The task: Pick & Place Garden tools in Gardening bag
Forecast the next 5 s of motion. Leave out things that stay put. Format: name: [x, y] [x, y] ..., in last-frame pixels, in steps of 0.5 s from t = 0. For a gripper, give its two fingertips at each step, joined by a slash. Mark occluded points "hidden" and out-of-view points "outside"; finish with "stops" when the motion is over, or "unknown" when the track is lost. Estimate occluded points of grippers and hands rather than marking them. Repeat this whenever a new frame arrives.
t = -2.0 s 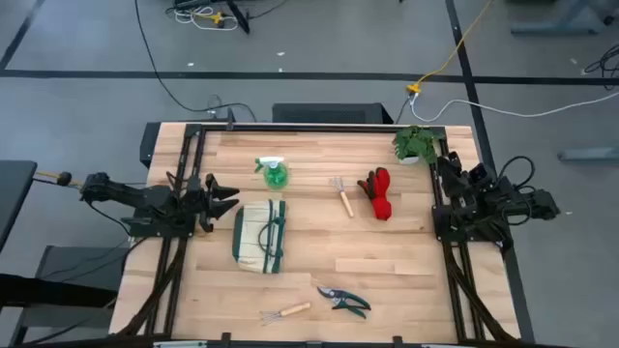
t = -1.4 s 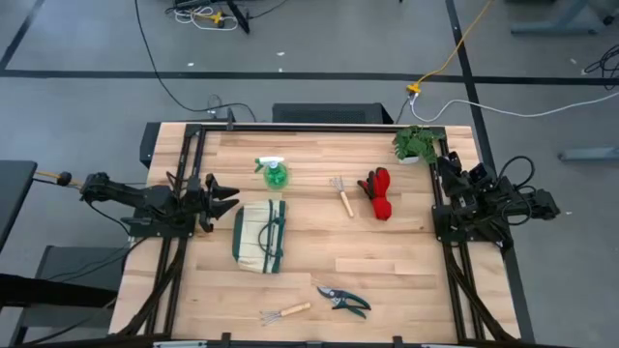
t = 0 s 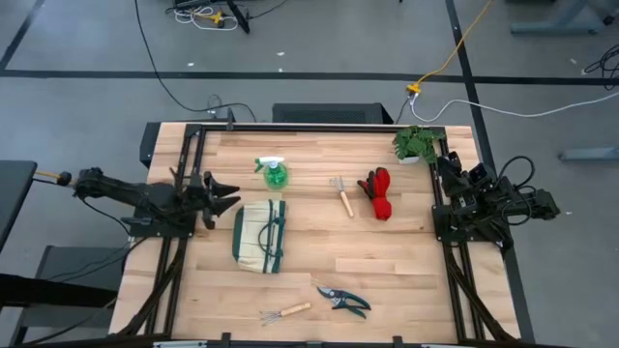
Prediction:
cream and green gardening bag: [259, 236] [259, 236] [259, 236] [259, 236] [259, 236] [259, 236] [266, 238] [299, 238] [323, 234] [306, 226] [305, 226]
robot's left gripper: [241, 189]/[242, 198] [262, 210]/[266, 218] [263, 223]/[268, 231] [261, 227]/[267, 235] [261, 228]/[266, 236] [263, 231]/[264, 232] [269, 234]/[269, 234] [293, 226]/[293, 226] [297, 214]/[297, 214] [291, 205]/[291, 205] [291, 205]/[291, 205]

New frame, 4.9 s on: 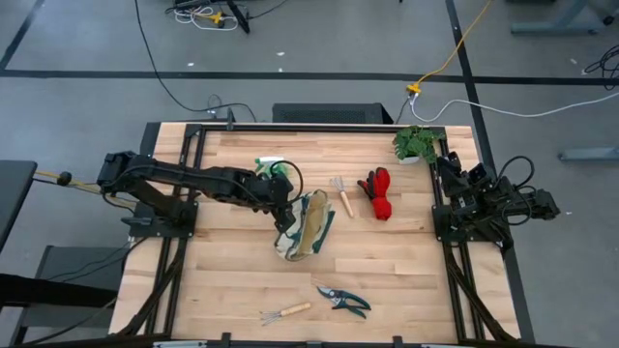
cream and green gardening bag: [305, 226] [305, 225] [305, 224] [305, 222] [305, 222] [303, 223] [302, 223] [301, 223] [302, 223] [309, 215] [318, 210]
robot's left gripper: [291, 205]/[291, 205] [291, 204]/[291, 204] [292, 201]/[292, 201] [292, 200]/[292, 200] [292, 200]/[292, 200] [292, 200]/[292, 200] [292, 200]/[292, 200] [291, 200]/[291, 200] [289, 199]/[289, 199] [279, 195]/[279, 195] [273, 195]/[273, 195]
robot's right gripper: [442, 167]/[438, 158] [450, 157]/[446, 150] [368, 187]/[369, 178] [342, 213]/[345, 206] [334, 220]/[337, 215] [324, 221]/[327, 216] [321, 223]/[325, 217] [322, 222]/[322, 222] [326, 222]/[326, 222] [344, 210]/[344, 210] [359, 203]/[359, 203]

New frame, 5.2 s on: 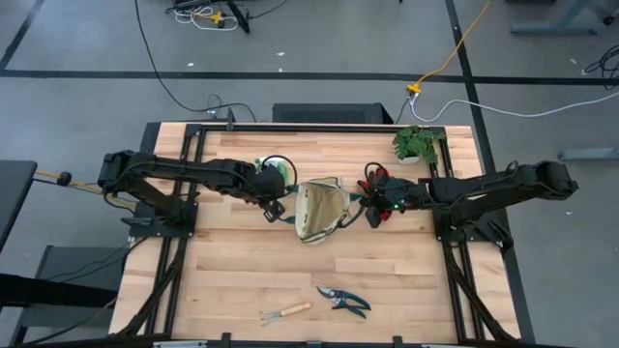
robot's left gripper: [272, 195]/[273, 195] [272, 192]/[273, 193] [267, 193]/[268, 194] [275, 186]/[276, 187] [275, 184]/[276, 185] [275, 184]/[276, 185] [274, 182]/[277, 188] [272, 179]/[279, 190] [274, 174]/[281, 186] [263, 161]/[272, 172] [253, 163]/[261, 175]
robot's right gripper: [360, 202]/[360, 202] [358, 203]/[358, 203] [358, 204]/[358, 204] [357, 205]/[357, 205] [353, 209]/[353, 208] stops

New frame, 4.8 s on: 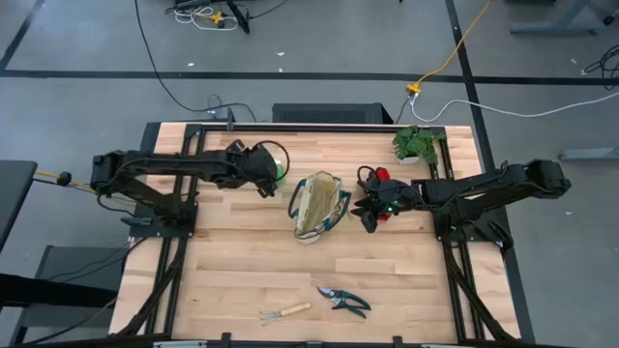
green spray bottle: [273, 173] [272, 173] [272, 173] [272, 172] [272, 172] [272, 172] [273, 171] [276, 168] [280, 164] [292, 171] [311, 187]
robot's left gripper: [258, 159]/[267, 169] [239, 157]/[248, 168] [251, 155]/[257, 168] [251, 153]/[253, 164] [255, 148]/[257, 159] [258, 155]/[260, 166] [263, 159]/[264, 166] [263, 163]/[263, 166] [265, 158]/[266, 161] [279, 158]/[280, 161] [299, 179]/[299, 182]

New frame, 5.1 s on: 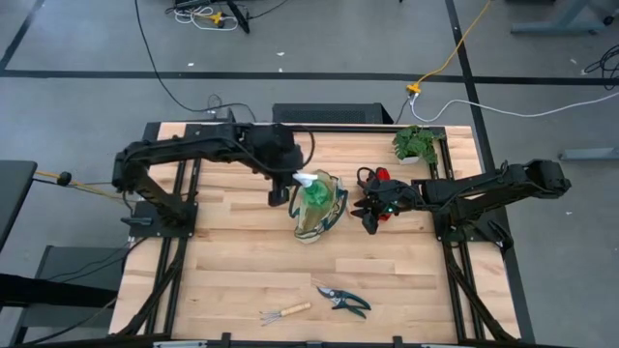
robot's left gripper: [301, 179]/[301, 183] [303, 176]/[303, 179] [305, 179]/[305, 182] [303, 181]/[303, 184] [302, 184]/[302, 187] [301, 183]/[302, 191] [300, 179]/[301, 188] [298, 173]/[299, 183] [298, 167]/[299, 177] stops
robot's right gripper: [351, 213]/[354, 206] [351, 214]/[354, 207] [351, 214]/[354, 206] [351, 214]/[354, 206] [351, 214]/[354, 206] [351, 214]/[354, 206] [351, 214]/[354, 206] [350, 208]/[355, 202] [346, 205]/[351, 199] [339, 201]/[345, 194] [338, 200]/[342, 195]

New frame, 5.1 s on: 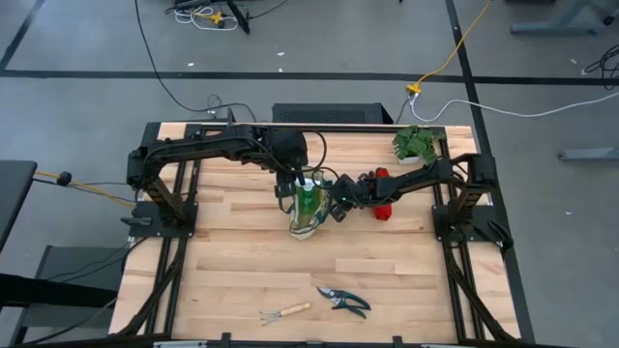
small wooden-handled hand rake: hidden hidden hidden [330, 167] [330, 176] [314, 189] [298, 197] [303, 193] [305, 188] [303, 191] [306, 195]
robot's right gripper: [339, 199]/[341, 196] [344, 192]/[346, 190] [347, 174]/[349, 172] [334, 178]/[335, 175] [331, 189]/[331, 186] [310, 201]/[310, 198] [297, 209]/[297, 206] [304, 206]/[304, 203] [304, 197]/[305, 194] [303, 202]/[303, 199] [307, 207]/[308, 204]

